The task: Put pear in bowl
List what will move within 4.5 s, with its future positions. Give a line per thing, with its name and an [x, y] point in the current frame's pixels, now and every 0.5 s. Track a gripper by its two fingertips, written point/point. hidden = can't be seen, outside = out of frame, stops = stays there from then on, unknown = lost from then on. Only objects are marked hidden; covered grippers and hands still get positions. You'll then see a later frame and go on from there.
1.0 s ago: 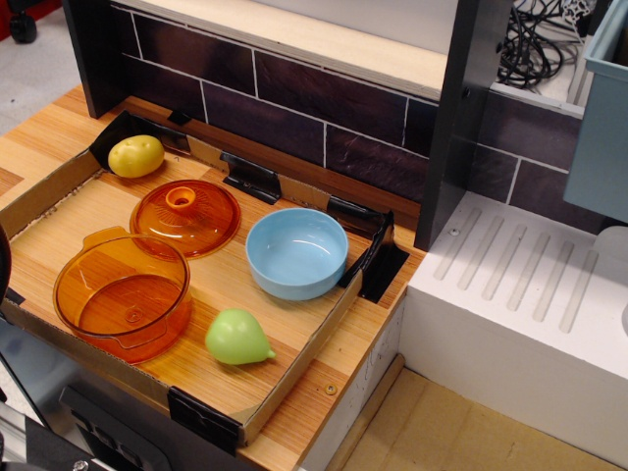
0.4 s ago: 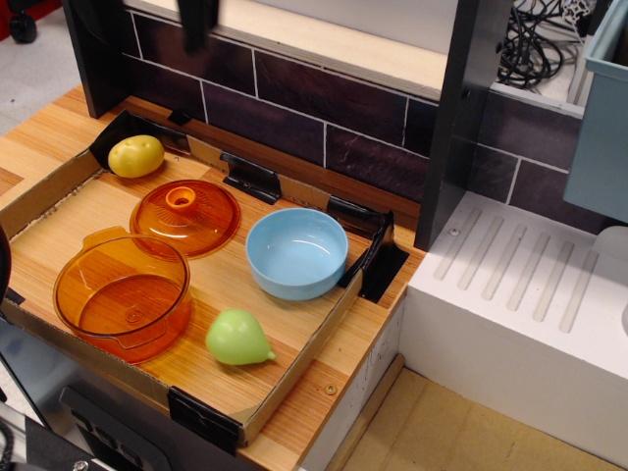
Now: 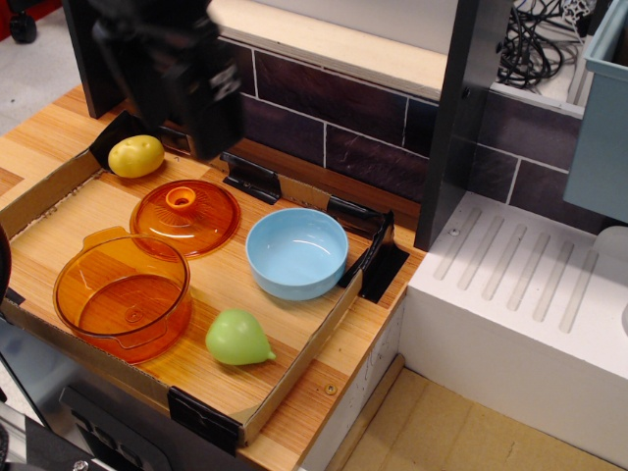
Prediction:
green toy pear: [238, 339] [238, 339] [238, 339] [239, 340] [239, 348] [235, 322] [259, 196] [271, 205] [281, 259] [281, 259]
black robot gripper: [218, 153]/[165, 126] [172, 269]/[177, 210] [188, 337]/[216, 272] [210, 360]/[235, 295] [232, 396]/[251, 334] [230, 360]/[244, 305] [259, 236]/[265, 183] [278, 225]/[274, 173] [290, 210]/[282, 157] [272, 165]/[261, 114]

